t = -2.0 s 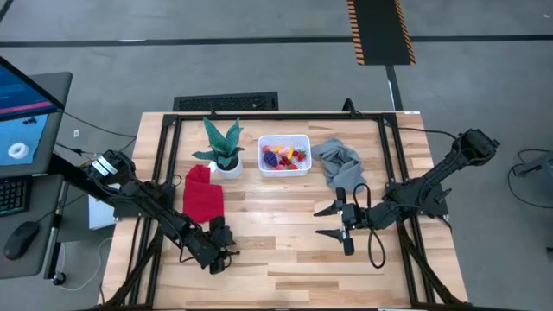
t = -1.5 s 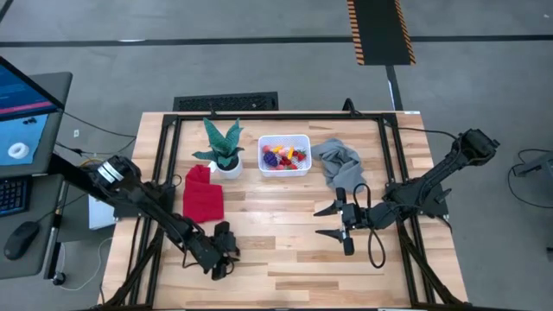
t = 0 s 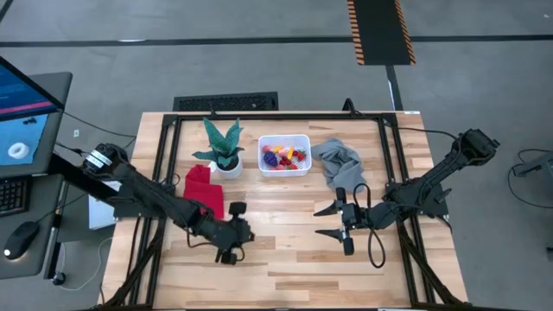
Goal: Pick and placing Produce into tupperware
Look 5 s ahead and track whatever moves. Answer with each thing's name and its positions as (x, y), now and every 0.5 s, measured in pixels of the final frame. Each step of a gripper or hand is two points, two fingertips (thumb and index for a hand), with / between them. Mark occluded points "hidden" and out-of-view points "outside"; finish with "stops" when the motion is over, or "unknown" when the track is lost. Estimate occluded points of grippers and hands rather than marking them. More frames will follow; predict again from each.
small dark toy fruit: (252, 238) hidden hidden hidden hidden (289, 152) (289, 154) stops
robot's left gripper: (254, 237)/(253, 240) (275, 192)/(275, 195) (275, 133)/(276, 136) (281, 135)/(282, 137) (285, 151)/(286, 153) (286, 156)/(287, 158) (286, 153)/(289, 159) (292, 143)/(294, 157) (287, 143)/(278, 160) (229, 181)/(212, 204) (205, 205)/(189, 225)
robot's right gripper: (315, 231)/(314, 215) (315, 231)/(314, 215) (315, 231)/(314, 215) (315, 231)/(314, 214) (315, 231)/(314, 214) (316, 232)/(314, 215) (316, 233)/(314, 216) (315, 230)/(313, 214) (325, 215)/(323, 197) (354, 209)/(349, 191) (359, 201)/(357, 183)

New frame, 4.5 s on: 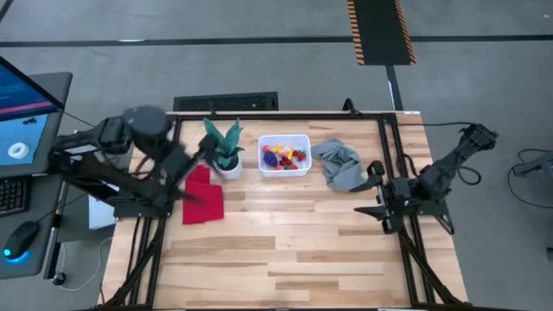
robot's left gripper: (229, 181)/(212, 204) (205, 205)/(189, 225) (197, 209)/(183, 227) (191, 218)/(176, 234) (193, 222)/(178, 237) (207, 212)/(195, 228) (210, 202)/(199, 218) (211, 198)/(200, 215) (206, 212)/(192, 227) (205, 220)/(190, 233) (213, 208)/(202, 224)
robot's right gripper: (354, 209)/(349, 191) (359, 201)/(357, 183) (356, 201)/(355, 186) (358, 213)/(353, 197) (354, 206)/(350, 191) (350, 200)/(347, 186) (347, 194)/(345, 179) (349, 198)/(345, 183) (350, 201)/(346, 186) (345, 193)/(344, 178) (344, 193)/(343, 178)

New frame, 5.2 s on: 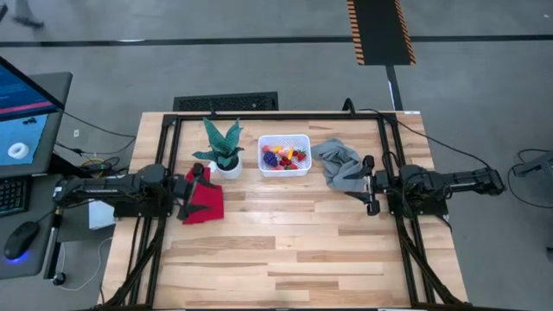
robot's left gripper: (220, 192)/(214, 209) (220, 183)/(217, 200) (220, 177)/(220, 194) (220, 178)/(220, 195) (221, 178)/(220, 196) (222, 181)/(222, 198) (223, 181)/(222, 198) (222, 181)/(222, 198) (217, 176)/(216, 194) stops

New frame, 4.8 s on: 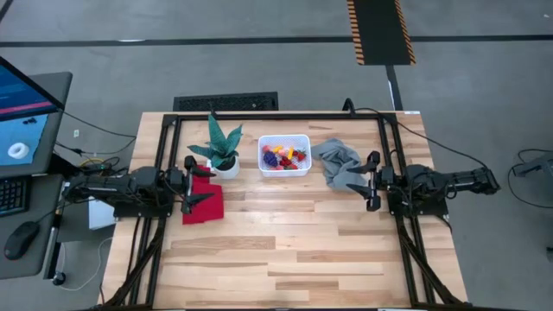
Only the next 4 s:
hand on the left: outside outside outside outside (14, 276)/(1, 278) (25, 263)/(7, 251) (29, 252)/(13, 233) stops

